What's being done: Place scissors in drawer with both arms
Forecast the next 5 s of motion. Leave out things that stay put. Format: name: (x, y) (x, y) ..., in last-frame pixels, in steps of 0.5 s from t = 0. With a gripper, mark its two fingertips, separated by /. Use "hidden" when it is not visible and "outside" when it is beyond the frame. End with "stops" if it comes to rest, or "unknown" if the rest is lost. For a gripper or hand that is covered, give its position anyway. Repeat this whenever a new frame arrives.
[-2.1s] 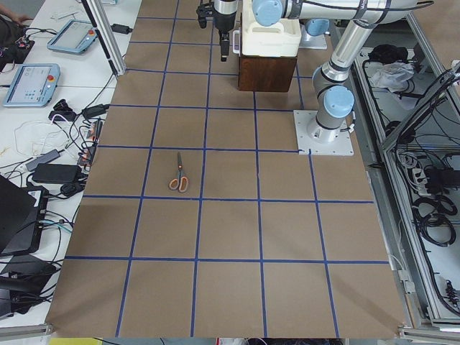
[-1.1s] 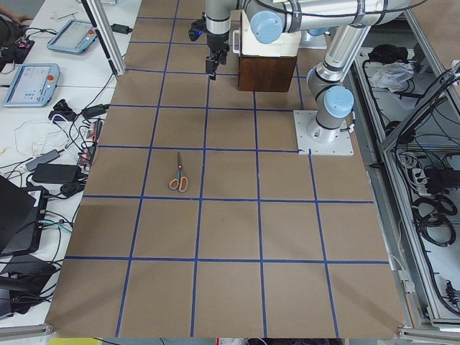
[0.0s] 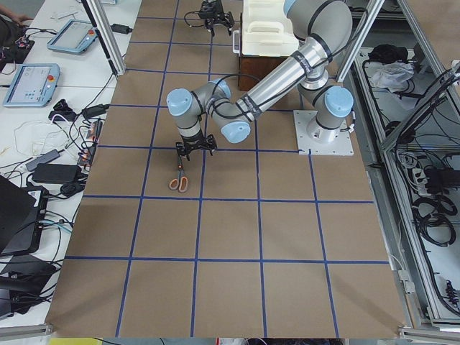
orange-handled scissors: (179, 178) (179, 178) (179, 178) (179, 178) (179, 178) (179, 178) (179, 178) (179, 177) (179, 170) (180, 162) (182, 153)
wooden drawer with white handle: (259, 48) (259, 48) (259, 48) (259, 48) (258, 48) (257, 48) (251, 48) (245, 48) (240, 49) (235, 49) (230, 49)
left gripper: (188, 160)/(212, 155) (181, 166)/(204, 164) (176, 169)/(199, 168) (171, 171)/(194, 171) (170, 173)/(191, 174) (172, 174)/(189, 175) (175, 174)/(185, 174) (178, 173)/(182, 173) (178, 166)/(182, 166) (179, 158)/(183, 158) (181, 149)/(185, 149)
right gripper: (213, 37)/(231, 34) (215, 41)/(233, 36) (218, 43)/(235, 38) (220, 46)/(237, 40) (222, 48)/(237, 42) (222, 50)/(235, 45) (216, 49)/(229, 45) (209, 49)/(222, 45) (205, 49)/(217, 45) (200, 49)/(212, 45) (195, 49)/(207, 45)

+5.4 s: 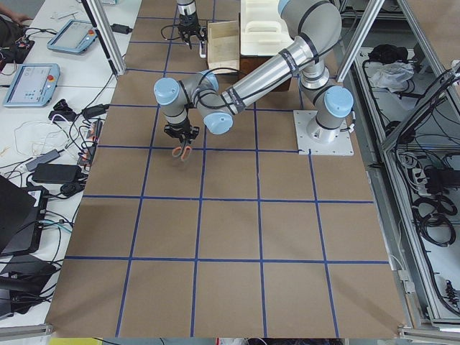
orange-handled scissors: (183, 146) (184, 141) (185, 136) (189, 118) (194, 98) (199, 82) (205, 69) (213, 55) (223, 40) (224, 42) (226, 45)
left gripper: (182, 142)/(186, 142) (183, 136)/(187, 137) (184, 131)/(188, 131) (188, 114)/(192, 114) (192, 94)/(196, 94) (197, 78)/(201, 78) (202, 65)/(207, 64) (210, 51)/(215, 50) (220, 37)/(224, 36) (221, 39)/(226, 38) (223, 41)/(227, 40)
right gripper: (190, 49)/(203, 45) (186, 44)/(201, 41) (181, 38)/(199, 37) outside outside outside outside outside outside outside outside

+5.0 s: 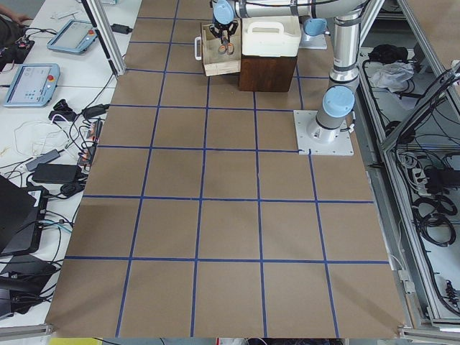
orange-handled scissors: (226, 45) (226, 49) (226, 54) stops
left gripper: (223, 41)/(227, 40) (222, 44)/(230, 43) (221, 47)/(232, 46) (216, 39)/(233, 37) (213, 42)/(230, 36) (211, 50)/(225, 40) (211, 56)/(221, 43) (218, 51)/(222, 40) (222, 49)/(223, 39) stops

